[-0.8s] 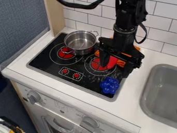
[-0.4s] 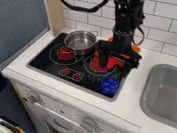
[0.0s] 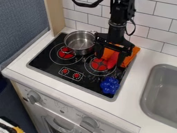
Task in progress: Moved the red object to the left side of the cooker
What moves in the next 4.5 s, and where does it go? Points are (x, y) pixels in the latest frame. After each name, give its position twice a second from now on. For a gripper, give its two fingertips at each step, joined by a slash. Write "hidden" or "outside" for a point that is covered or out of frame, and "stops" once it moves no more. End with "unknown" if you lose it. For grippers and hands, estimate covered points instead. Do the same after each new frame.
red-handled metal fork: (116, 55) (116, 55) (116, 55) (115, 55) (114, 45) (80, 38) (57, 37) (51, 43) (53, 45) (53, 46)
black robot gripper: (99, 58)/(119, 66) (100, 63)/(117, 69) (103, 66)/(115, 69) (103, 66)/(113, 69) (100, 56)/(111, 60) (66, 50)/(76, 53) (42, 50)/(52, 52) (37, 55)/(46, 58) (38, 57)/(47, 60) (38, 58)/(48, 60)

